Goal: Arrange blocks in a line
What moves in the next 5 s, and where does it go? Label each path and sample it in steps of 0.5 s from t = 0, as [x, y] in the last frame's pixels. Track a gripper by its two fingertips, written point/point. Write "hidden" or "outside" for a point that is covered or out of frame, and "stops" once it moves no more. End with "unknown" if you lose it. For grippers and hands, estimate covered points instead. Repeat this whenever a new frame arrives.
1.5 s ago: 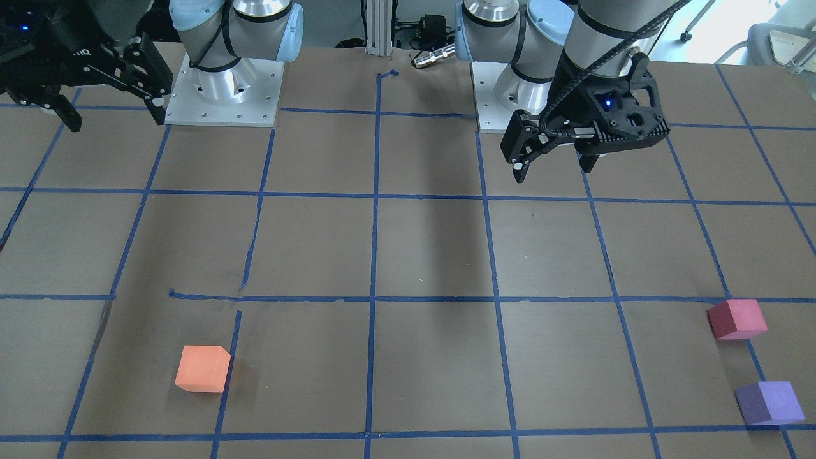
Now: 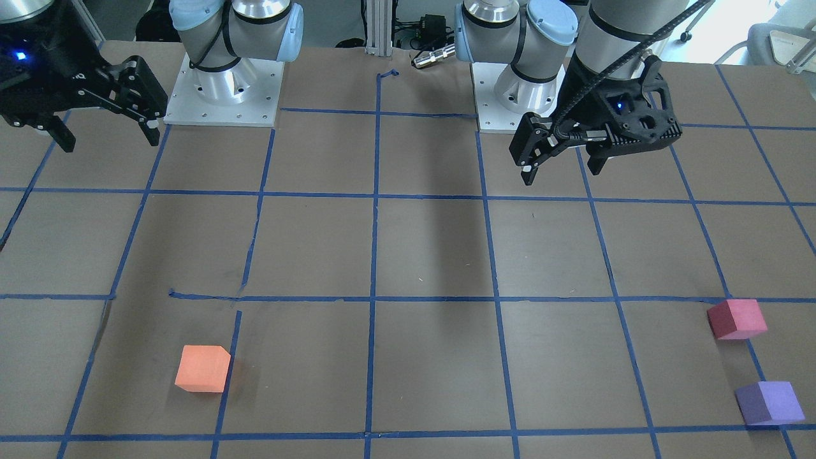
orange block: [203, 368] [203, 368] [203, 368] [203, 368] [204, 369] [222, 372] [233, 374] hidden hidden hidden [389, 343]
robot's right gripper: [154, 142]/[75, 147] [151, 244]/[74, 250] [181, 359]/[117, 359] [215, 378]/[159, 378] [229, 373]/[175, 373] [221, 375]/[189, 375] [290, 371]/[257, 370] [376, 347]/[345, 347] [400, 343]/[371, 344] [403, 346]/[373, 346] [412, 345]/[361, 345]

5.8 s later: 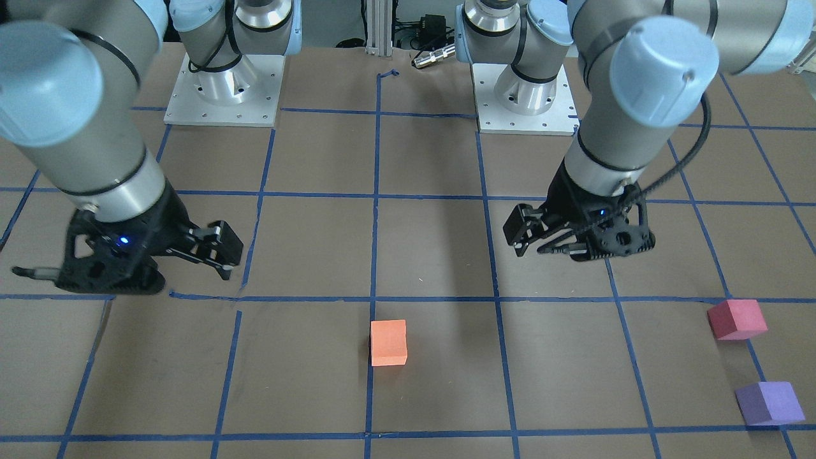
orange block: [389, 343] [389, 343] [389, 343] [389, 343] [389, 343] [400, 347] [434, 358] [577, 391] [643, 391] [702, 381] [758, 363]
robot's left gripper: [574, 239]/[518, 248] [508, 323]/[455, 323] [434, 346]/[382, 339] [412, 350]/[362, 344] [411, 350]/[363, 347] [404, 351]/[370, 351] [443, 365]/[414, 367] [578, 393]/[549, 400] [688, 397]/[657, 402] [776, 388]/[744, 393] [802, 367]/[773, 370]
robot's right gripper: [229, 271]/[161, 271] [198, 160]/[127, 159] [208, 148]/[141, 147] [210, 146]/[143, 146] [209, 145]/[142, 144] [204, 137]/[135, 136] [205, 141]/[135, 140] [198, 156]/[125, 155] stops

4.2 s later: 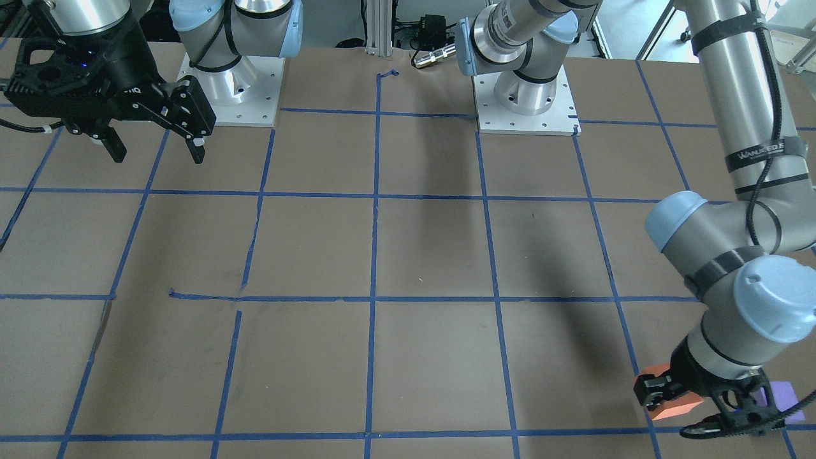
orange block: [671, 391] [726, 373] [780, 356] [771, 356] [762, 357] [759, 360] stops
robot's left gripper: [729, 394]/[698, 399] [799, 377]/[768, 381] [789, 364]/[762, 367] [772, 359]/[745, 360] [763, 366]/[737, 366] [759, 369]/[733, 369] [765, 374]/[738, 373] [763, 374]/[735, 373] [784, 368]/[737, 368] [799, 313]/[748, 311] [777, 213]/[724, 211]

